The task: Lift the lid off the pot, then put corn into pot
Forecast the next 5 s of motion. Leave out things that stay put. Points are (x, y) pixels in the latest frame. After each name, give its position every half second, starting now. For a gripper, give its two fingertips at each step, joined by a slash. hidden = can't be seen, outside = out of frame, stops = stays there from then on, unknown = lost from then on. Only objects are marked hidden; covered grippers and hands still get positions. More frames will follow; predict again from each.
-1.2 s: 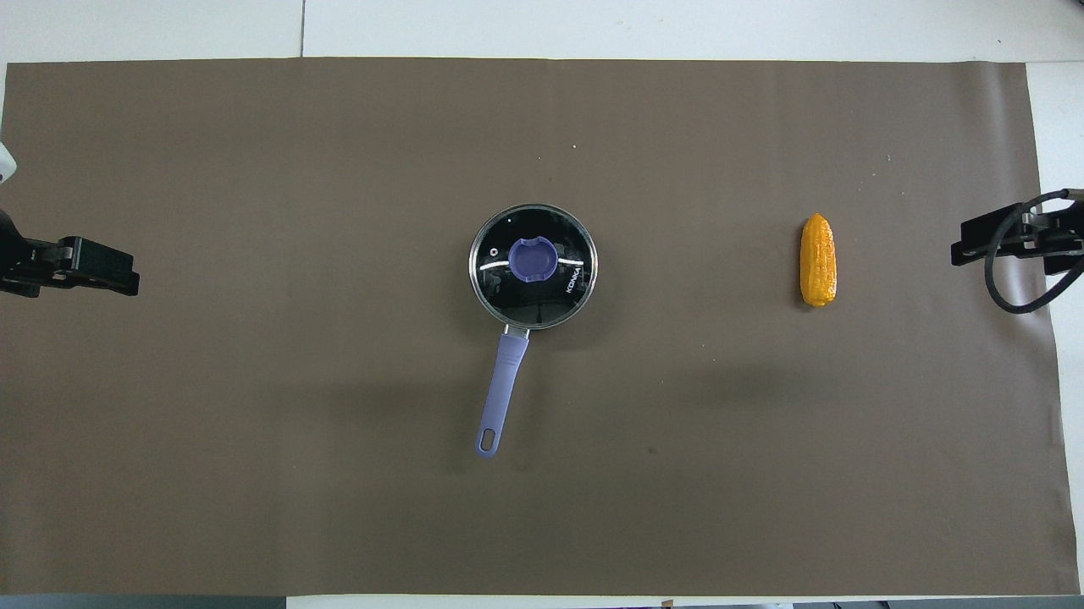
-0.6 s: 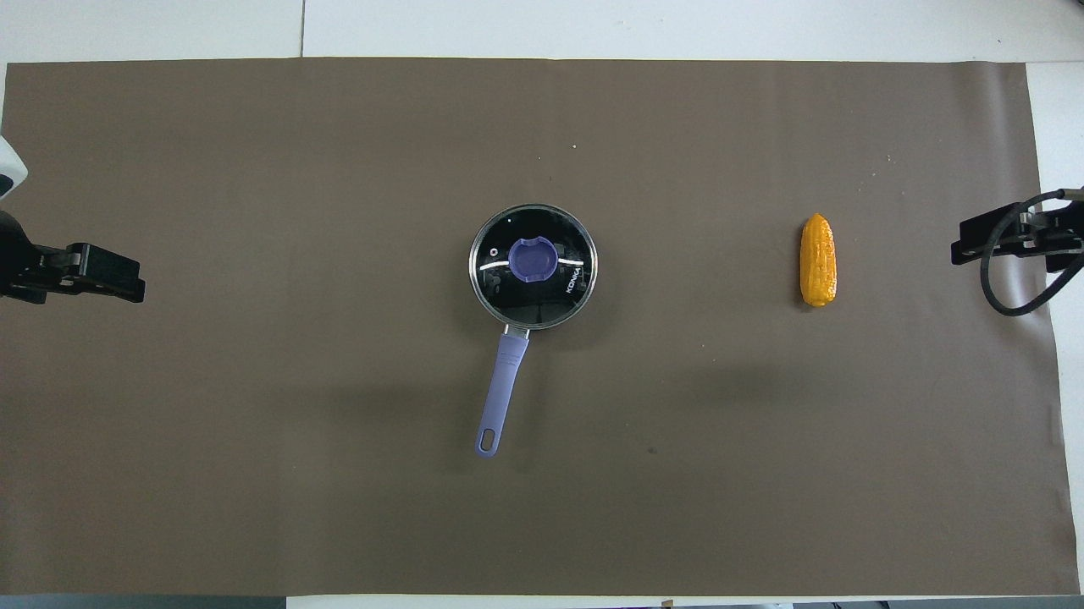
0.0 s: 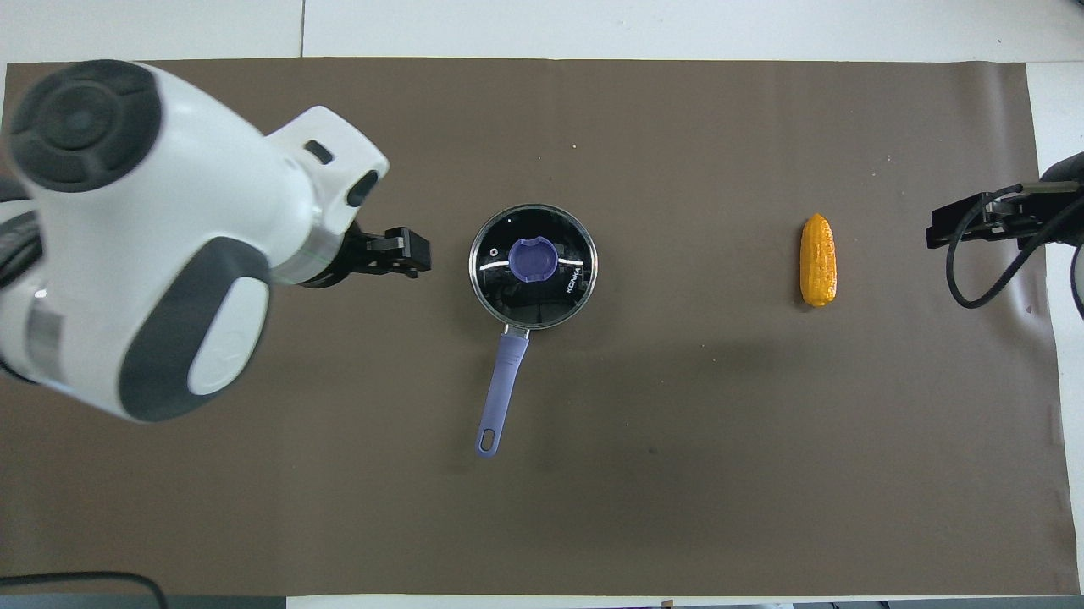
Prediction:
glass lid with purple knob: (534, 266) (534, 266) (534, 266) (534, 266) (534, 266) (534, 266) (531, 266) (473, 254) (263, 200) (170, 239) (202, 263)
yellow corn cob: (818, 261) (818, 261) (818, 261) (814, 261) (803, 258) (794, 253) (793, 254) (775, 249) (707, 231) (561, 264) (523, 276)
robot's left gripper: (409, 265)/(326, 272) (545, 243)/(475, 247) (570, 258)/(501, 257) (560, 259)/(493, 258) (560, 260)/(495, 259) (561, 262)/(499, 261) (554, 263)/(508, 262) (545, 257)/(497, 259) (289, 186)/(234, 196) (179, 232)/(133, 239) (207, 258)/(165, 258)
robot's right gripper: (1018, 240)/(932, 239) (846, 267)/(785, 271) (844, 271)/(788, 273) (831, 275)/(797, 275) (824, 271)/(798, 272) (806, 266)/(781, 269) (806, 267)/(781, 269) (806, 267)/(781, 269) (737, 253)/(707, 254) (548, 279)/(518, 276) (544, 284)/(517, 283)

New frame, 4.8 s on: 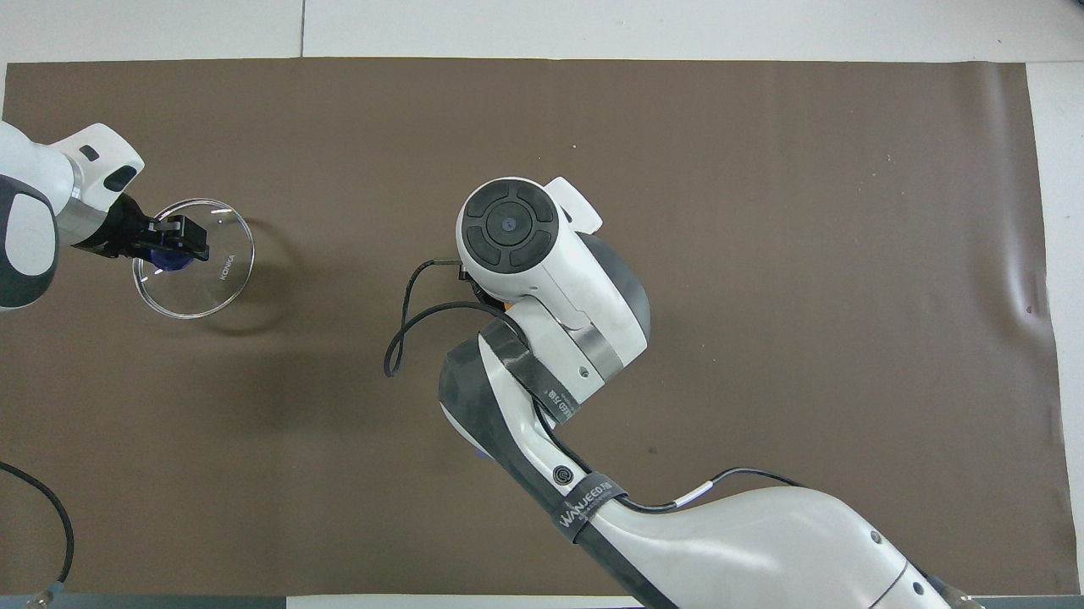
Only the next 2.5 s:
glass lid with purple knob: (193, 259) (211, 268) stops
robot's left gripper: (201, 251)/(157, 255) (217, 265)/(175, 264) (222, 269)/(181, 267) (197, 246)/(131, 243) (150, 251)/(62, 255) (163, 287)/(74, 292)
robot's right gripper: (536, 280)/(508, 279) (551, 291)/(523, 289) (650, 236)/(578, 232) (919, 210)/(825, 213) (994, 264)/(903, 271) (1026, 258)/(933, 261)

